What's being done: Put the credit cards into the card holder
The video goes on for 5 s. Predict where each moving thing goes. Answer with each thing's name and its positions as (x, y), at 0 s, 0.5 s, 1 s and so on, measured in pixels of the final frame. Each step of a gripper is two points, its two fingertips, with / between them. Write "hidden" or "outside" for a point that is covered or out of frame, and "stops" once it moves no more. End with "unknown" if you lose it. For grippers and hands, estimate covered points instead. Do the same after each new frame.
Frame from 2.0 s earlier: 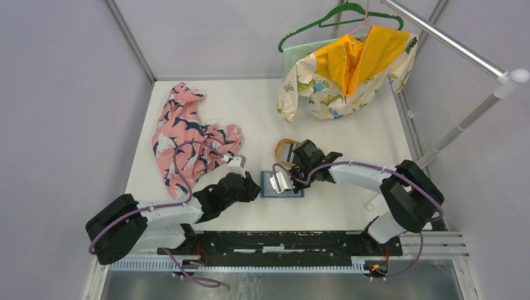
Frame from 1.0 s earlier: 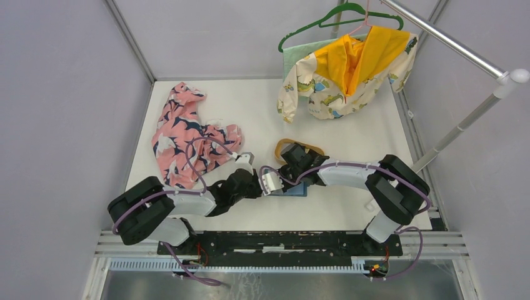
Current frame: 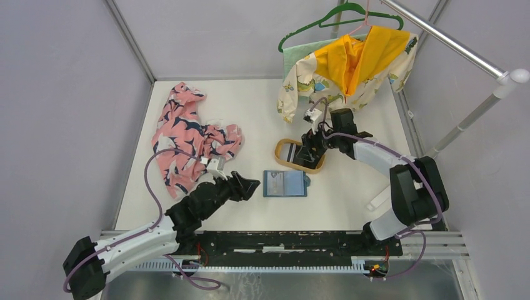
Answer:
robot's left gripper: (246, 179)/(258, 180) (245, 184)/(257, 184) (244, 184)/(256, 185) (242, 165)/(260, 166) (244, 143)/(260, 139) (242, 120)/(258, 119) (246, 135)/(262, 134) stops
robot's right gripper: (298, 155)/(306, 146) (299, 151)/(307, 149) (299, 152)/(308, 150) (296, 153)/(305, 137) (298, 155)/(306, 138) (293, 151)/(302, 135) (288, 150)/(299, 143) (287, 152)/(300, 151) (282, 147)/(294, 149) (279, 147)/(285, 150) (280, 148)/(286, 149)

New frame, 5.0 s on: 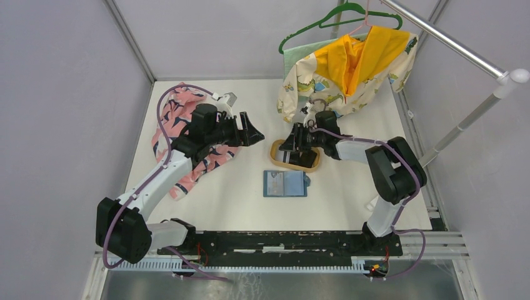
robot's right gripper: (281, 147)/(286, 148) (295, 144)/(303, 142) (296, 151)/(303, 151) (291, 154)/(296, 154) (288, 154)/(292, 154) (286, 152)/(290, 154) (286, 149)/(289, 151) (284, 149)/(288, 151) stops

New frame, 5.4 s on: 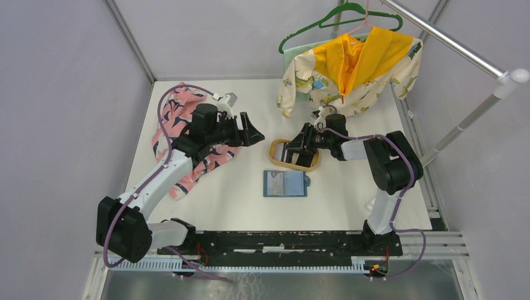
black credit card: (303, 157) (303, 157) (303, 156) (302, 156) (302, 156) (301, 155) (299, 154) (297, 151) (299, 151) (298, 148) (292, 148)
robot's left gripper: (249, 137)/(263, 137) (249, 137)/(263, 137) (249, 137)/(263, 137) (249, 137)/(263, 137) (249, 137)/(263, 137) (249, 137)/(263, 137) (249, 137)/(263, 137) (250, 138)/(264, 138) (257, 145)/(268, 145) (274, 157)/(281, 154) (291, 149)/(295, 147)
robot's right gripper: (286, 147)/(290, 150) (286, 147)/(290, 150) (277, 151)/(282, 153) (276, 149)/(282, 152) (283, 147)/(287, 151) (290, 148)/(291, 149) (293, 149)/(293, 149) (304, 145)/(304, 145) (306, 145)/(306, 145) (305, 142)/(305, 142) (299, 143)/(299, 143)

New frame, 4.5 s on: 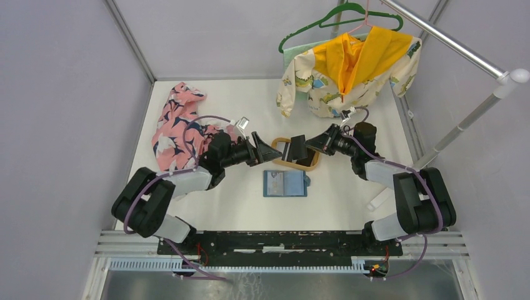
black credit card: (298, 148) (292, 148) (288, 149) (283, 156) (285, 163) (281, 169) (281, 172) (281, 174) (278, 177) (268, 185) (271, 188)
robot's left gripper: (273, 157)/(281, 154) (291, 149)/(295, 147) (291, 149)/(291, 149) (284, 154)/(284, 154) (287, 161)/(287, 161) (280, 165)/(282, 168) (282, 167)/(282, 167) (282, 170)/(282, 172) (280, 173)/(280, 173) (268, 183)/(268, 183) (272, 185)/(272, 185)
robot's right gripper: (306, 142)/(306, 142) (299, 143)/(299, 143) (296, 145)/(301, 144) (285, 170)/(286, 160) (286, 163)/(286, 162) (284, 168)/(284, 168) (283, 171)/(283, 171) (283, 172)/(283, 172) (283, 176)/(281, 162) (306, 195)/(302, 179) (305, 174)/(305, 170)

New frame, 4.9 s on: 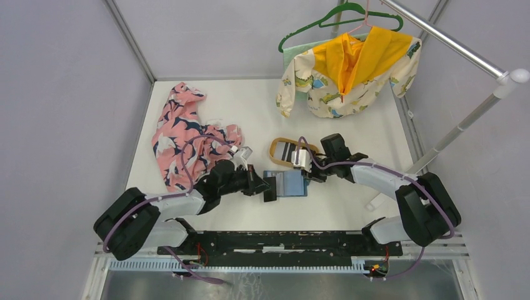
black credit card: (270, 189) (276, 182) (274, 178) (274, 179) (273, 184) (270, 185) (271, 186) (271, 186) (273, 178) (268, 185) (269, 185)
robot's left gripper: (271, 186)/(271, 186) (277, 179)/(277, 179) (273, 175)/(273, 175) (274, 175)/(274, 175) (271, 182)/(271, 182) (271, 178)/(271, 178) (272, 182)/(272, 182) (268, 186)/(268, 186) (272, 170)/(272, 170) (268, 181)/(268, 181) (269, 181)/(269, 181)
robot's right gripper: (304, 177)/(305, 173) (303, 161)/(305, 156) (303, 173)/(309, 162) (302, 181)/(304, 177) (301, 187)/(304, 180) (304, 185)/(305, 173) (299, 186)/(300, 177) (298, 186)/(299, 179) stops

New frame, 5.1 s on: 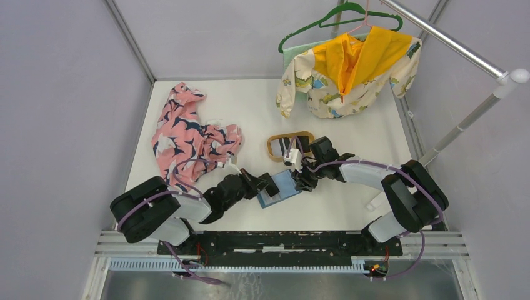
black credit card: (269, 185) (270, 187) (272, 190) (274, 191) (275, 191) (277, 190) (279, 190) hidden hidden hidden hidden
robot's left gripper: (268, 181)/(268, 181) (269, 184)/(269, 184) (272, 186)/(272, 186) (274, 189)/(274, 189) (275, 188)/(275, 188) (278, 186)/(278, 186) stops
robot's right gripper: (295, 188)/(297, 182) (295, 188)/(297, 182) (295, 188)/(297, 182) (295, 189)/(297, 182) (295, 189)/(296, 182) (295, 189)/(297, 182) (297, 188)/(299, 176) (283, 194)/(283, 193) (273, 200)/(273, 200) (274, 195)/(274, 195) (278, 190)/(278, 190)

